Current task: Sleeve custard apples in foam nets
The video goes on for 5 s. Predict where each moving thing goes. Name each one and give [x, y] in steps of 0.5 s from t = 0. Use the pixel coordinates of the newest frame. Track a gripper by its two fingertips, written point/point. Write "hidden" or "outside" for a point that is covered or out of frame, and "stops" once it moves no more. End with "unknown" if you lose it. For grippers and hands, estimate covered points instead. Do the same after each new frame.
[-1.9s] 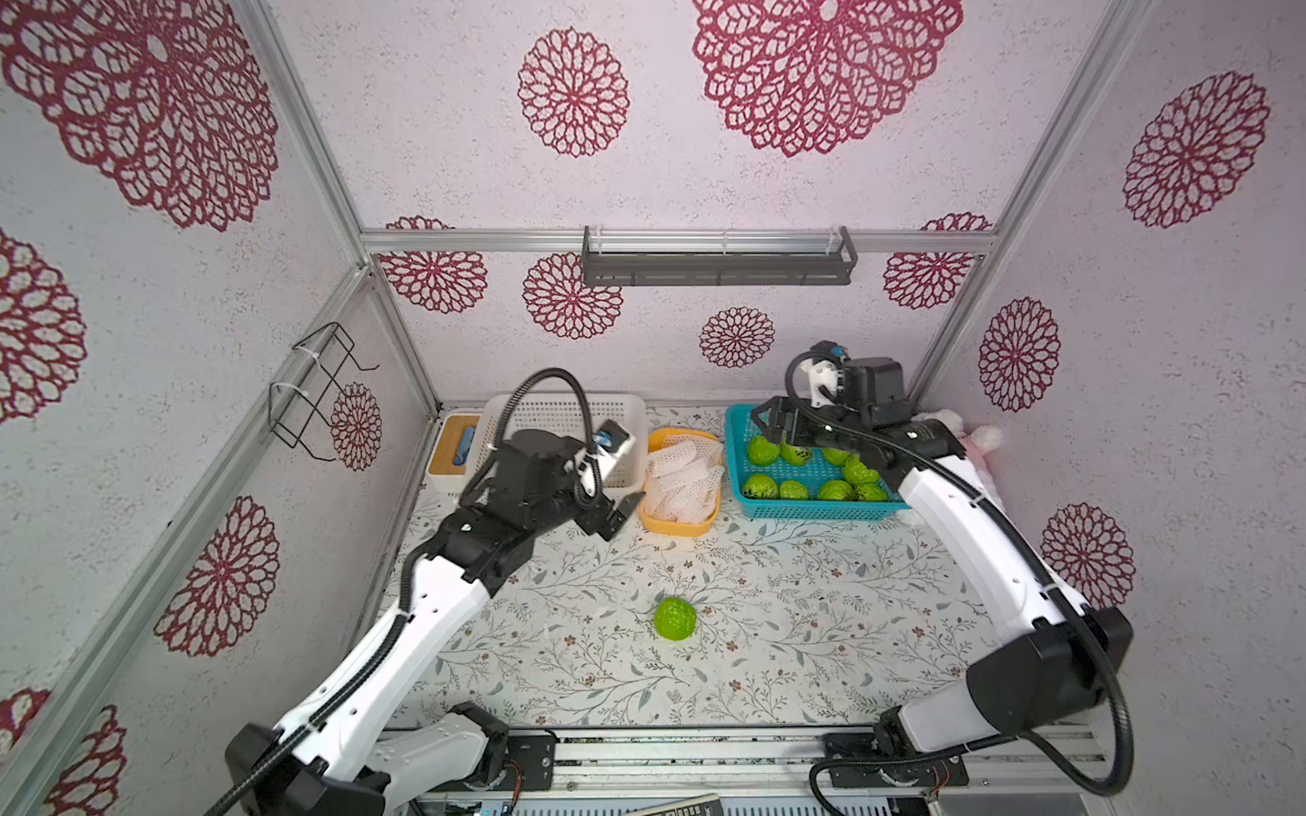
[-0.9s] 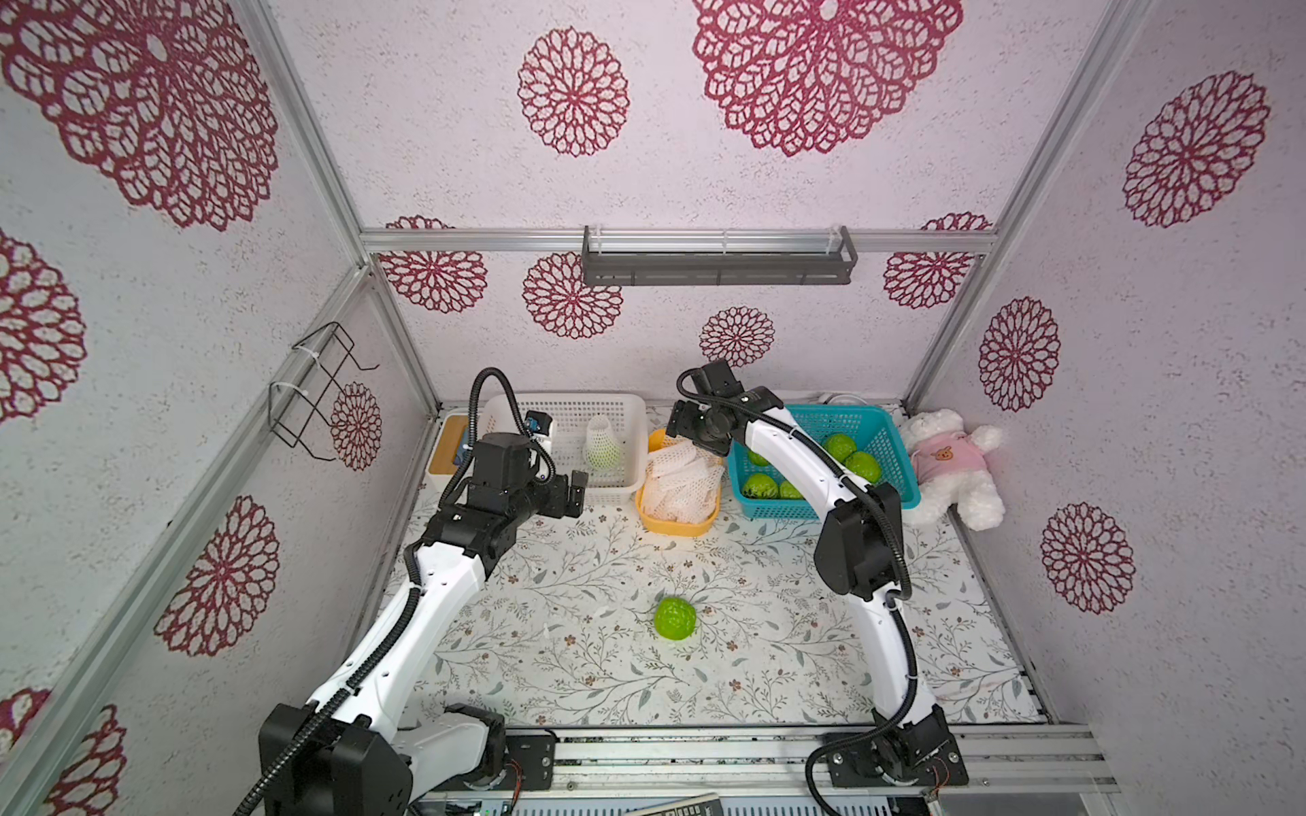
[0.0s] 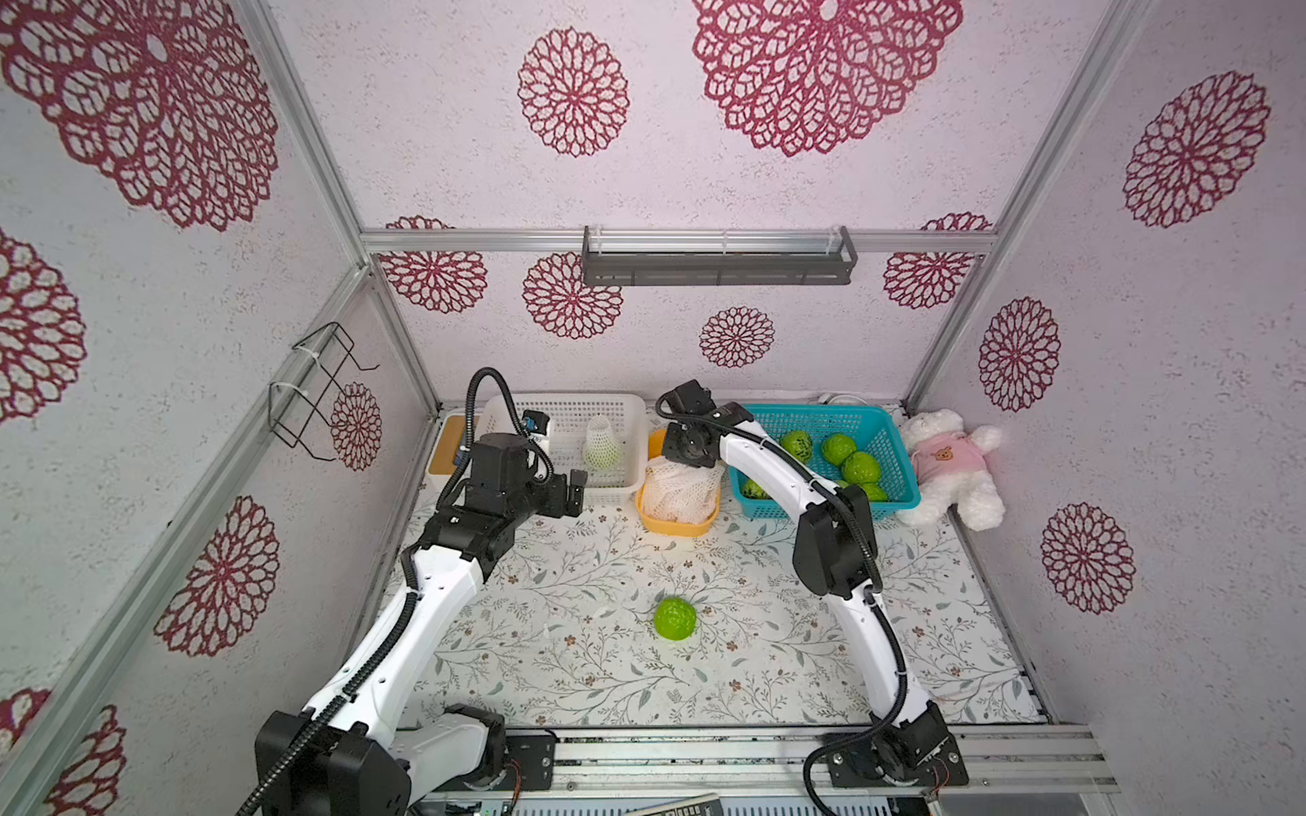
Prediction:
white foam net: [682, 467] [672, 453] hidden hidden [684, 553] [682, 553] [680, 555] stops
robot's left gripper: [531, 467]/[584, 476] [534, 468]/[587, 476] [561, 494]/[610, 502] [624, 583]/[668, 598] [655, 571]/[688, 584] [670, 569]/[691, 579] [682, 574]/[685, 575] [673, 572]/[689, 579] [675, 571]/[691, 578] [686, 572]/[687, 572] [673, 568]/[674, 569]
robot's right gripper: [675, 450]/[684, 452] [669, 422]/[679, 422] [708, 459]/[718, 456] [695, 549]/[705, 542] [691, 554]/[699, 547] stops

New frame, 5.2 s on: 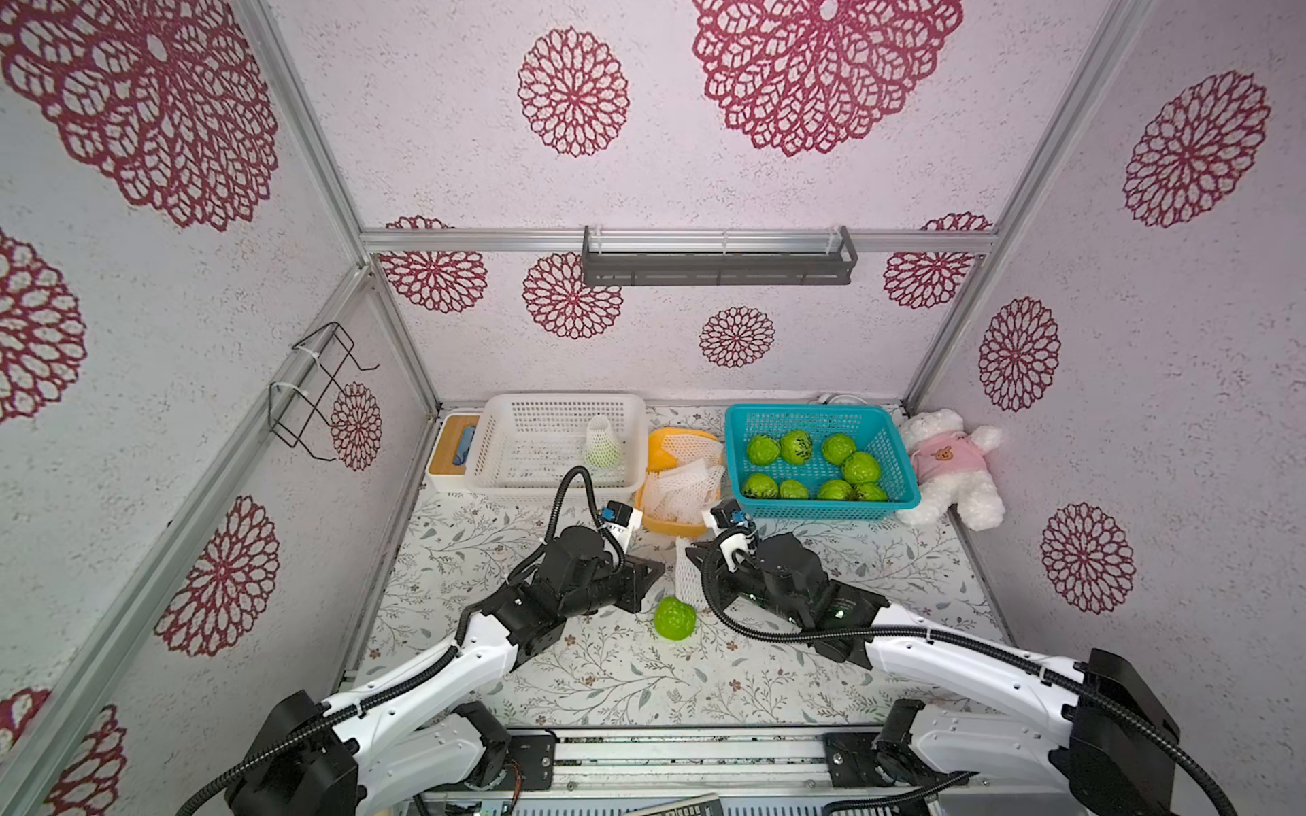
white foam net: [678, 567] [667, 590] [657, 610] [660, 613] stops
robot's left gripper: [663, 570]/[664, 570] [650, 584]/[651, 584] [636, 606]/[640, 607] [637, 608]/[658, 614] [648, 609]/[669, 615] [662, 608]/[664, 609] [649, 611]/[663, 615] [641, 606]/[672, 619] [655, 611]/[678, 623] [666, 610]/[669, 611] [664, 608]/[665, 608]
robot's right gripper: [687, 551]/[693, 547] [676, 553]/[682, 549] [663, 570]/[670, 565] [666, 583]/[674, 576] [667, 588]/[675, 582] [669, 591]/[679, 584] [670, 590]/[681, 583] [672, 595]/[682, 588] [671, 600]/[682, 593] [671, 600]/[684, 592] [677, 596]/[705, 582]

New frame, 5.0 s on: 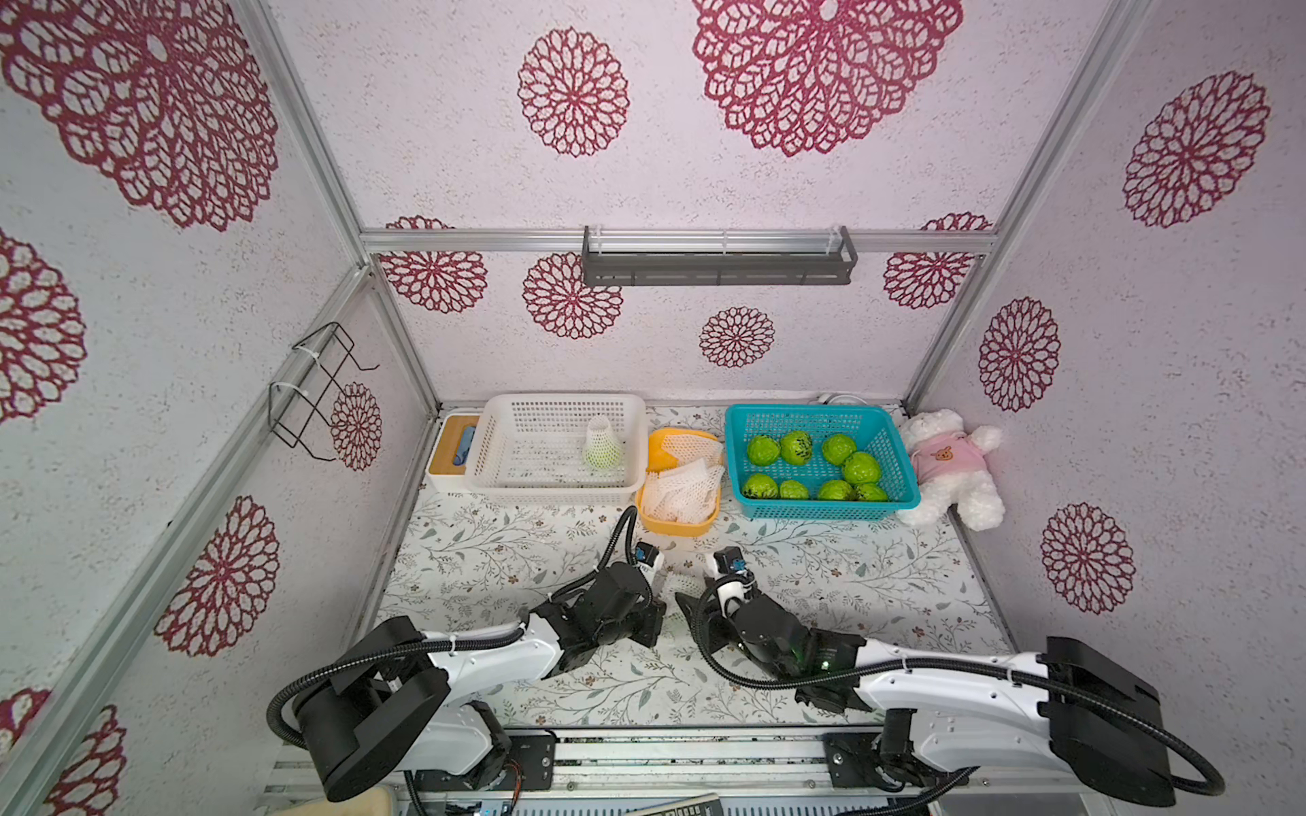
white foam net: [669, 612] [680, 598] [689, 589] [692, 588] [696, 588] stops
robot's left gripper: [664, 608]/[665, 608] [669, 603]/[671, 603] [670, 596]/[671, 596] [669, 588]/[670, 588] [672, 590]/[673, 591] [673, 592]/[675, 592] [671, 595]/[680, 597] [655, 591]/[675, 595] [613, 548]/[661, 554] [565, 546]/[615, 544] [566, 550]/[616, 549]
robot's right gripper: [677, 596]/[705, 582] [712, 562]/[743, 559] [698, 576]/[725, 574] [709, 574]/[719, 575] [719, 579]/[721, 580] [724, 589]/[725, 589] [726, 599]/[727, 599] [749, 595]/[771, 600] [713, 551]/[755, 537] [686, 576]/[724, 557] [688, 582]/[718, 567]

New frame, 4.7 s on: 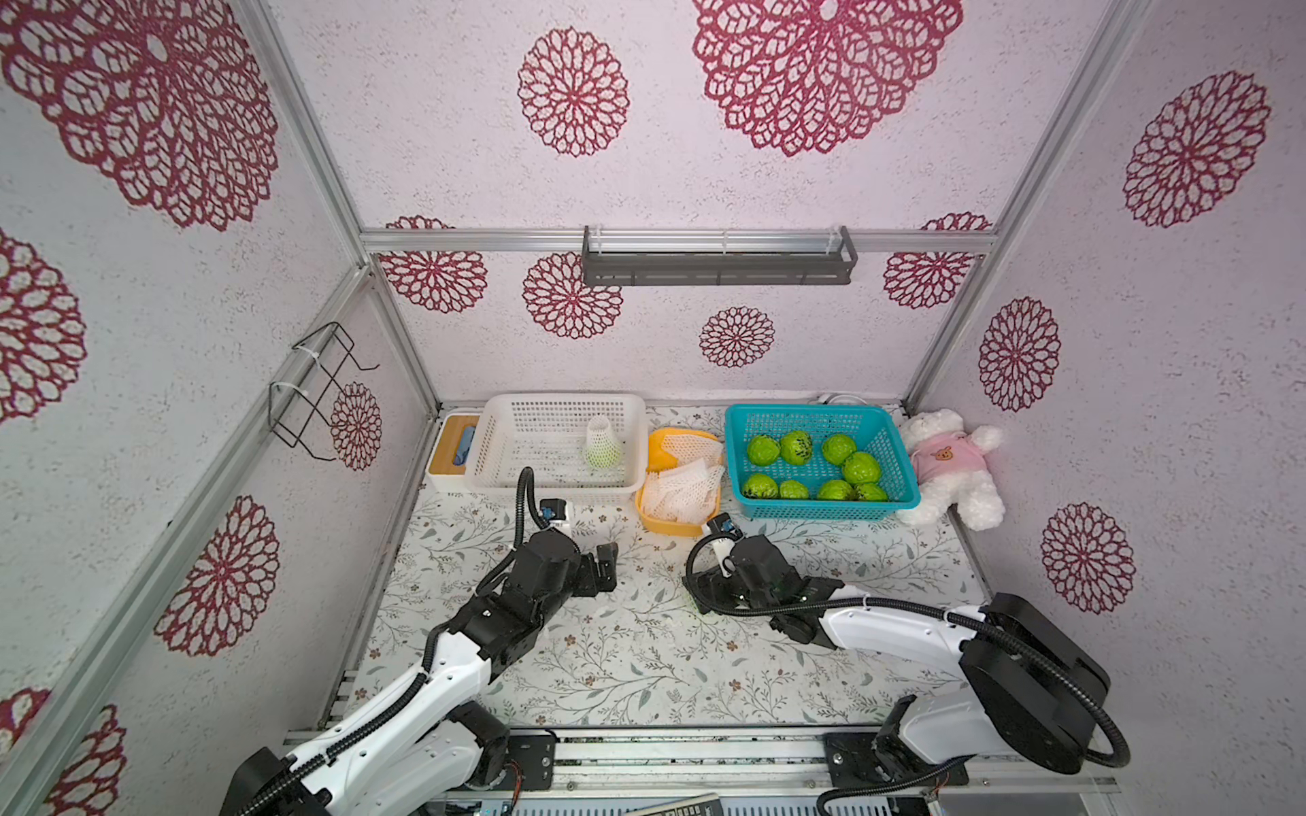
robot's right gripper: [684, 581]/[720, 563] [688, 587]/[716, 574] [683, 594]/[717, 577] [682, 597]/[718, 580] [684, 593]/[714, 579] [691, 582]/[720, 571] [682, 598]/[719, 581] [683, 592]/[714, 579] [683, 599]/[715, 584] stops

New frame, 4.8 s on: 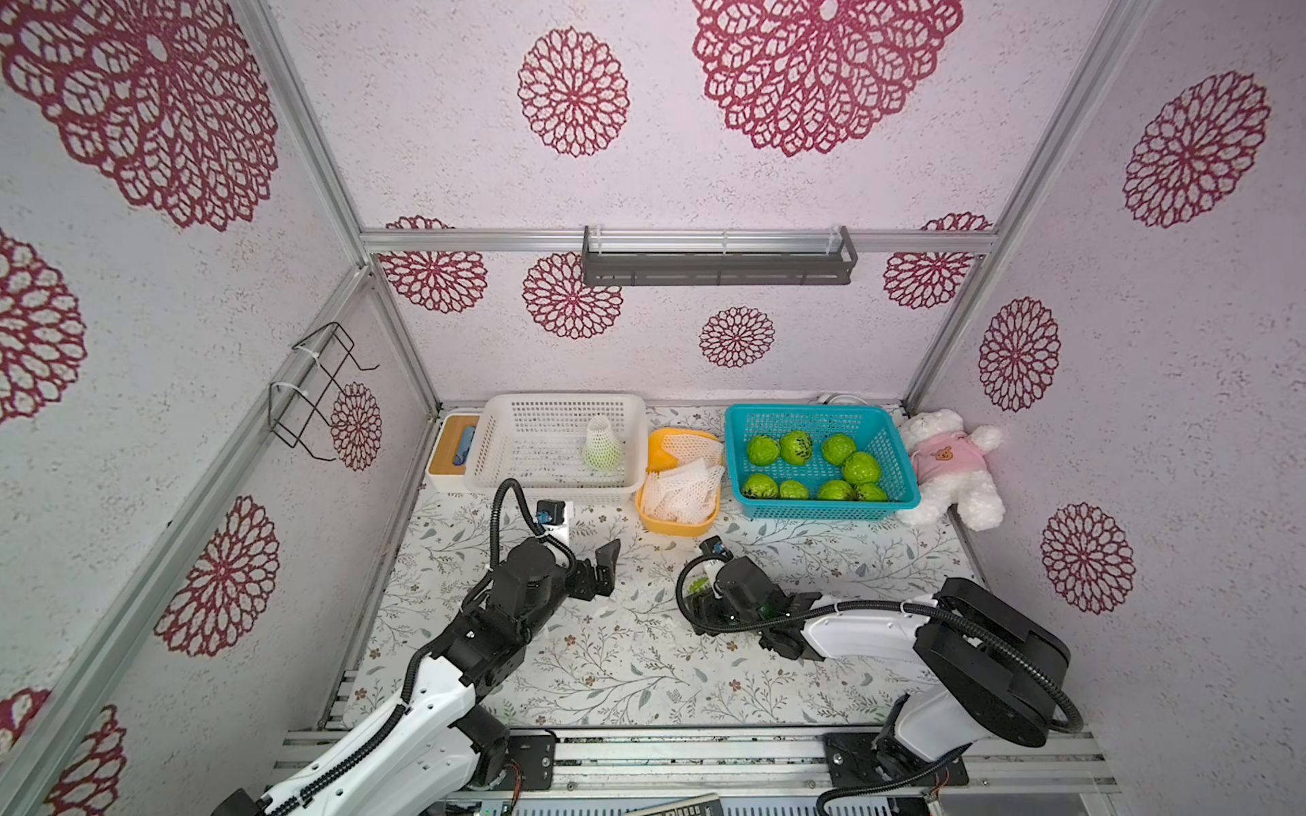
green custard apple: [704, 594] [717, 559] [724, 538] [726, 537] [726, 534] [719, 529] [713, 524] [645, 469] hidden hidden hidden
white foam net: [704, 585] [717, 554] [724, 534] [726, 532] [726, 530] [720, 524] [714, 518] [648, 464] hidden hidden hidden
robot's left gripper: [568, 536]/[619, 544] [598, 527]/[648, 556] [673, 535]/[716, 580] [703, 529]/[744, 577] [698, 514]/[744, 557] [714, 524]/[748, 567] [716, 526]/[744, 561] [644, 471]/[678, 488] [515, 423]/[551, 418] [508, 433]/[540, 429] [506, 442]/[548, 437]
robot's right gripper: [682, 604]/[714, 589] [696, 561]/[726, 556] [705, 530]/[727, 532] [704, 528]/[722, 529] [708, 530]/[724, 529] [703, 540]/[717, 537] [704, 542]/[723, 534] [729, 515]/[757, 504] [708, 472]/[749, 464] [700, 463]/[739, 460] [704, 459]/[740, 458]

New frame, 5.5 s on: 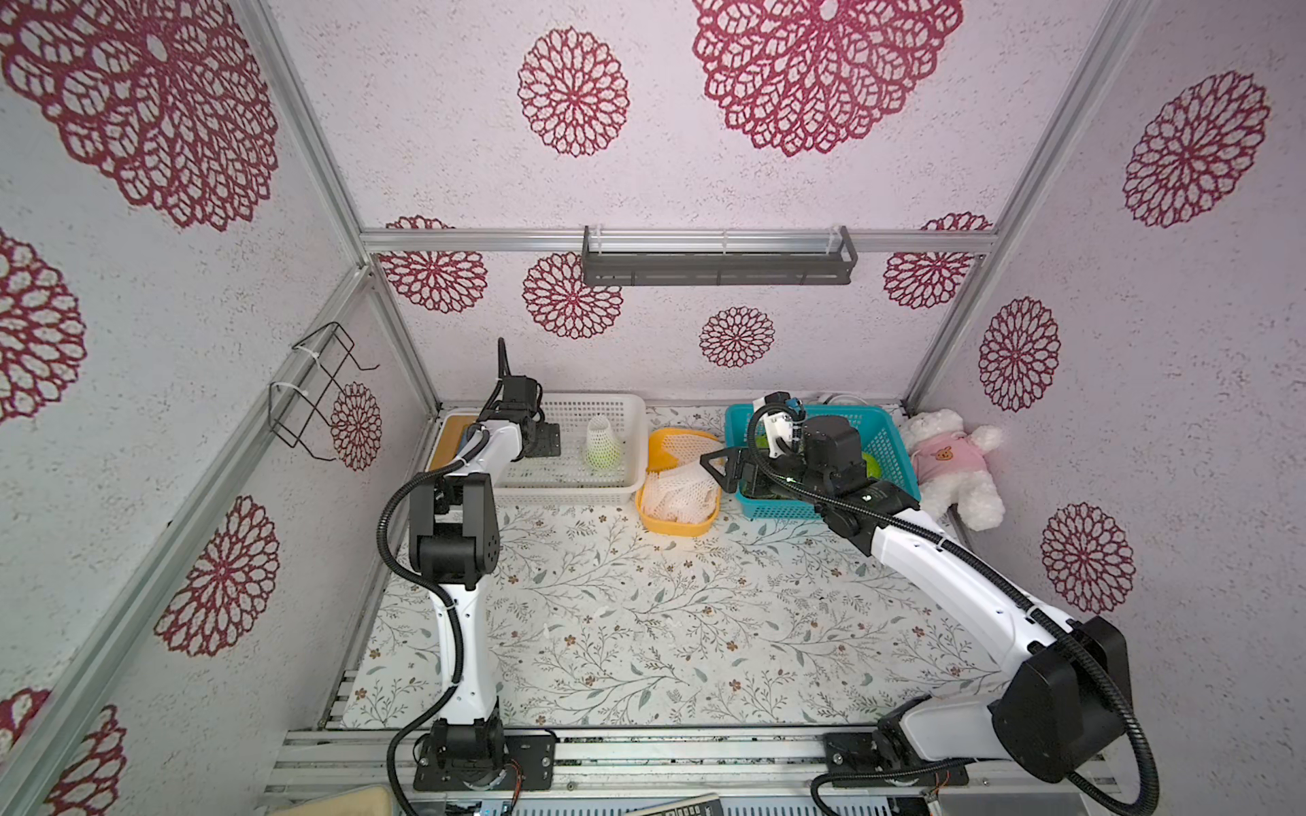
dark-spotted green custard apple: hidden [796, 447] [796, 447] [796, 447] [796, 447] [799, 448] [804, 437] [787, 420] [754, 432] [739, 443] [739, 443]
robot's left gripper: [506, 446]/[550, 444] [492, 378]/[548, 378] [608, 404]/[656, 435] [684, 438]/[718, 481] [683, 436]/[718, 479] [681, 437]/[716, 479] [674, 437]/[711, 478] [693, 428]/[723, 480] [716, 414]/[743, 469] [739, 418]/[761, 468] [735, 427]/[754, 470]
robot's right gripper: [704, 458]/[740, 457] [742, 411]/[783, 417] [788, 424]/[828, 440] [793, 429]/[825, 452] [783, 437]/[811, 459] [785, 443]/[807, 462] [795, 435]/[819, 452] [769, 411]/[789, 420] [739, 442]/[751, 442] [728, 454]/[737, 453] [727, 454]/[738, 453]

